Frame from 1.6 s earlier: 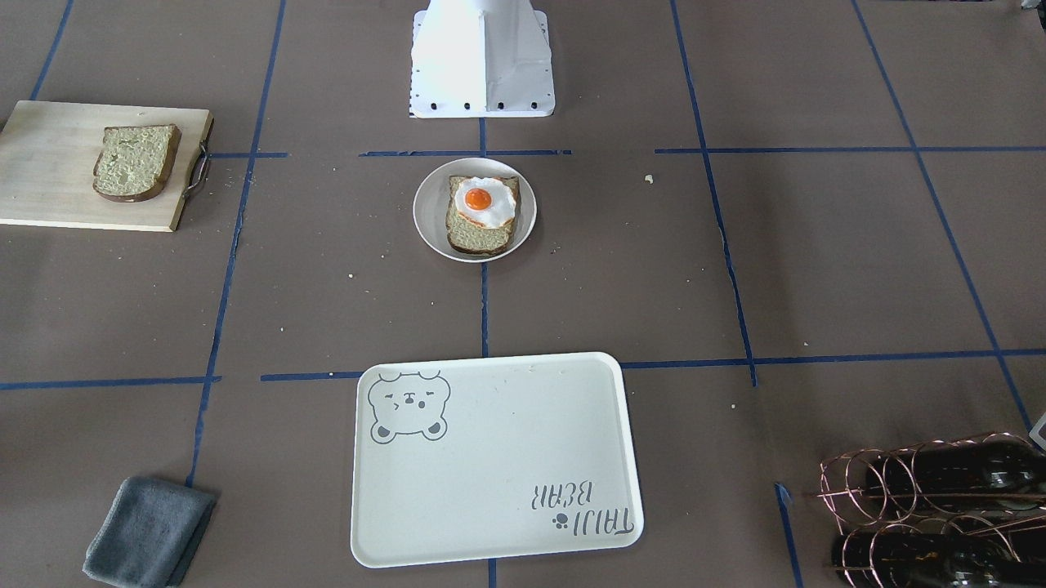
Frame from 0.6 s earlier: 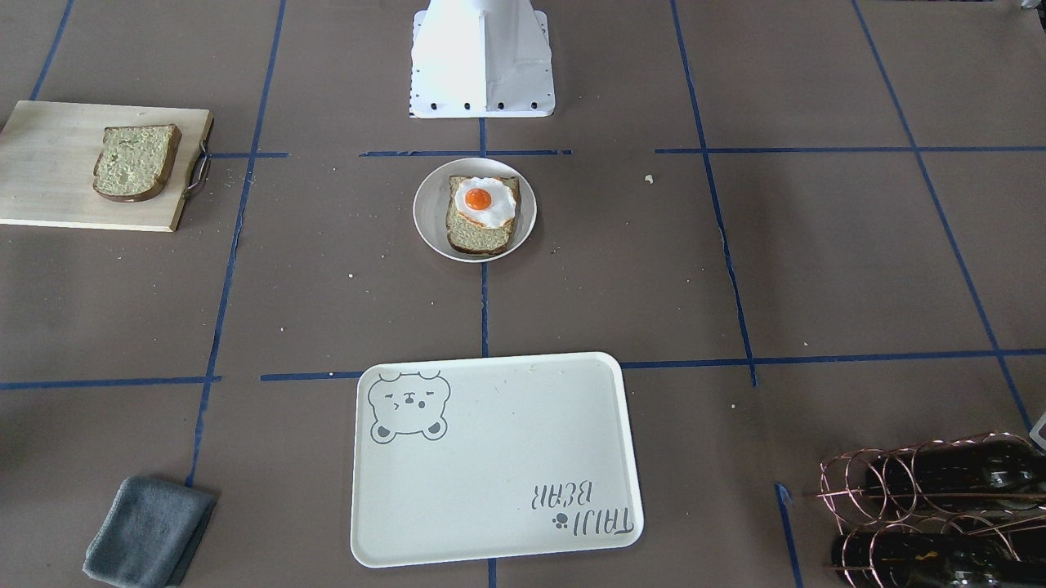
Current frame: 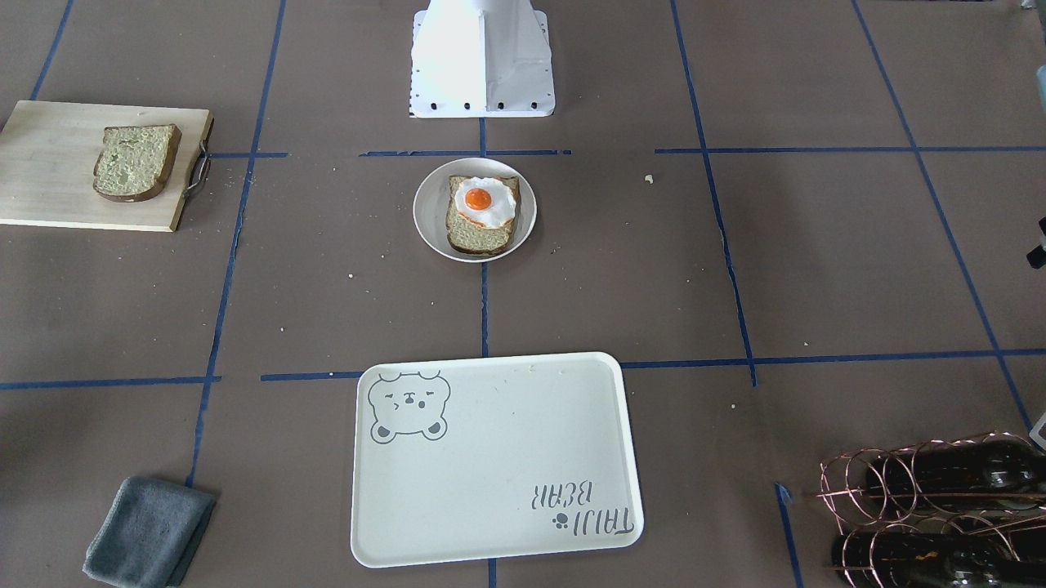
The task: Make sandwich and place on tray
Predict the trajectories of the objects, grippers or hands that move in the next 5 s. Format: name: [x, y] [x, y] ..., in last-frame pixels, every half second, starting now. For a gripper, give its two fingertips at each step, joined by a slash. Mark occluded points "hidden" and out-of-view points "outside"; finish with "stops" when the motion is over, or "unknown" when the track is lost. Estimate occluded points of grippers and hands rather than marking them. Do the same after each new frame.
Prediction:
robot's left gripper: outside/[999, 267] [978, 287]/[920, 273] [963, 284]/[906, 270] stops
robot's right gripper: outside [49, 210]/outside [96, 184]/[44, 189] [120, 158]/[69, 162] [125, 157]/[75, 160] [126, 158]/[87, 160] [119, 160]/[99, 161] [117, 160]/[96, 160] [115, 159]/[95, 160] [112, 161]/[106, 162] [125, 163]/[121, 163]

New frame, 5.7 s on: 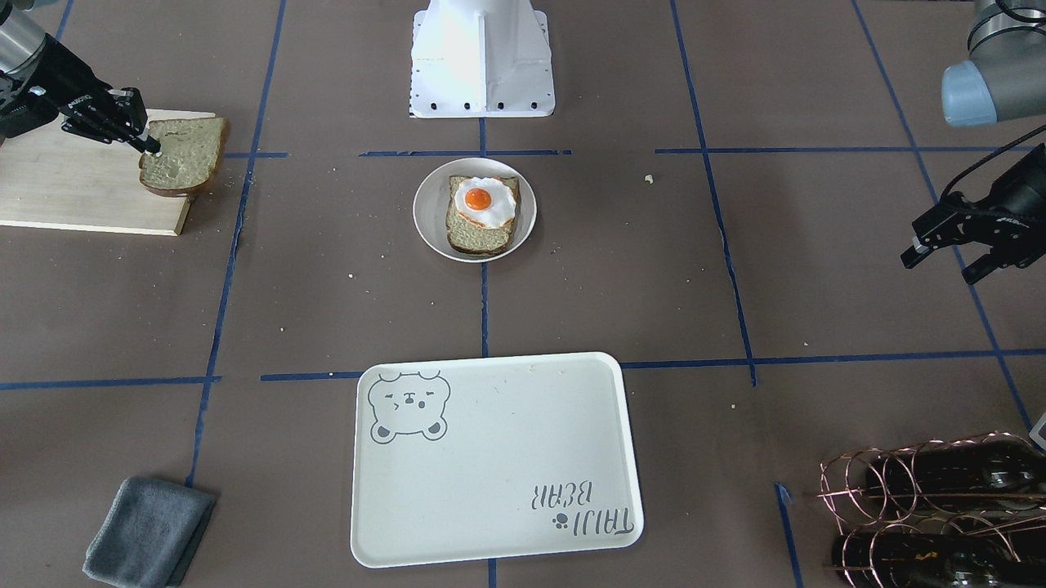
plain bread slice: [183, 155] [297, 165] [410, 175] [468, 189] [483, 200] stops
robot's left gripper: [963, 279]/[906, 264] [963, 279]/[905, 265] [963, 279]/[906, 265] [964, 279]/[908, 265] [964, 279]/[907, 264] [964, 279]/[907, 265] [959, 281]/[902, 267] [851, 266]/[796, 255] [709, 243]/[656, 238] [617, 215]/[565, 212] [570, 207]/[531, 206]
robot's right gripper: [161, 154]/[158, 156] [258, 178]/[255, 180] [398, 180]/[394, 181] [455, 190]/[451, 191] [456, 198]/[453, 199] [457, 203]/[451, 205] [467, 202]/[422, 211] [413, 224]/[357, 223] [323, 264]/[257, 266] [225, 281]/[153, 291] [164, 278]/[91, 291]

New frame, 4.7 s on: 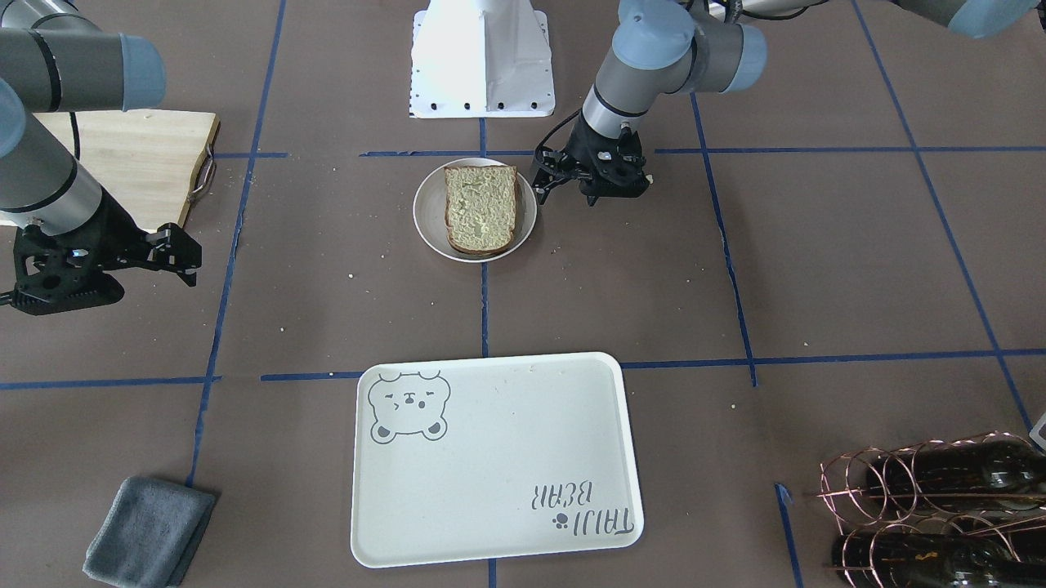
plain bread slice: [482, 207] [482, 207] [481, 207] [481, 207] [481, 207] [481, 207] [479, 212] [477, 221] [481, 259] [498, 370] [505, 430]
round white plate: [474, 209] [474, 209] [474, 209] [474, 209] [474, 209] [474, 209] [473, 214] [472, 223] [474, 261] [487, 376] [493, 435]
bread slice with fried egg: [482, 214] [482, 214] [482, 214] [482, 214] [482, 214] [482, 214] [481, 218] [479, 226] [481, 263] [494, 372] [500, 429]
robot's left gripper: [590, 204]/[542, 202] [560, 209]/[531, 208] [543, 207]/[524, 206] [538, 208]/[525, 207] [532, 209]/[526, 209] [533, 210]/[526, 210] [529, 209]/[526, 208] [528, 210]/[526, 210] [533, 241]/[531, 241] [529, 330]/[527, 331] [537, 392]/[536, 394]
robot's right gripper: [196, 281]/[123, 292] [155, 277]/[81, 289] [147, 277]/[73, 290] [146, 277]/[73, 289] [145, 277]/[71, 289] [143, 277]/[69, 289] [141, 277]/[67, 288] [111, 273]/[36, 286] [12, 259]/outside outside outside

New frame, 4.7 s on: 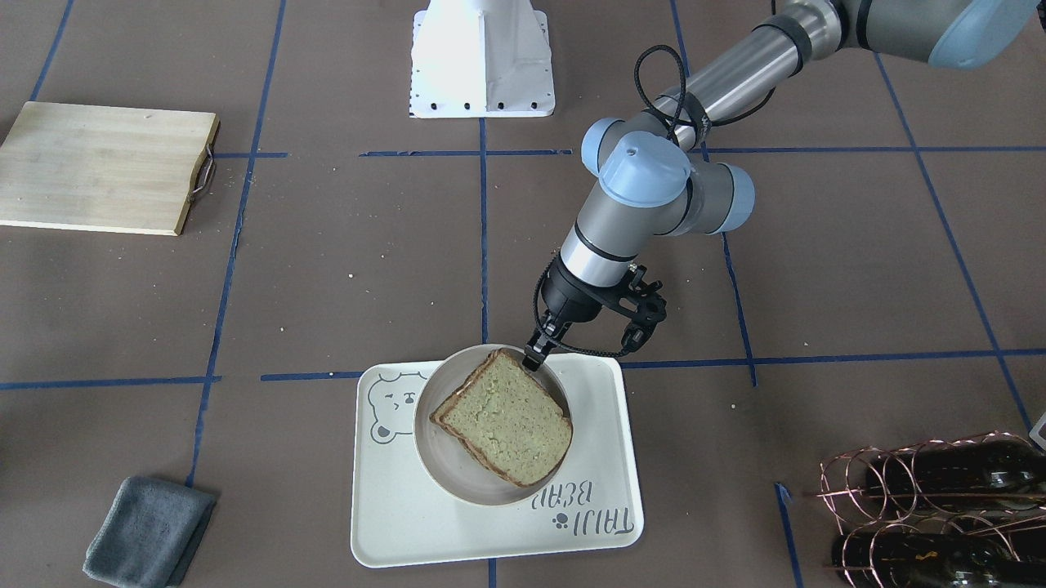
plain bread slice: [505, 418] [504, 439] [504, 460] stops
round white plate: [492, 425] [493, 443] [495, 462] stops
bread slice with fried egg: [500, 418] [500, 437] [500, 457] stops
robot's left gripper: [531, 364]/[530, 366] [537, 401]/[536, 403] [528, 396]/[525, 401] [566, 355]/[539, 377] [630, 311]/[579, 320] [739, 307]/[673, 305] [874, 311]/[797, 299] [987, 291]/[910, 280] [1044, 282]/[972, 281] outside outside

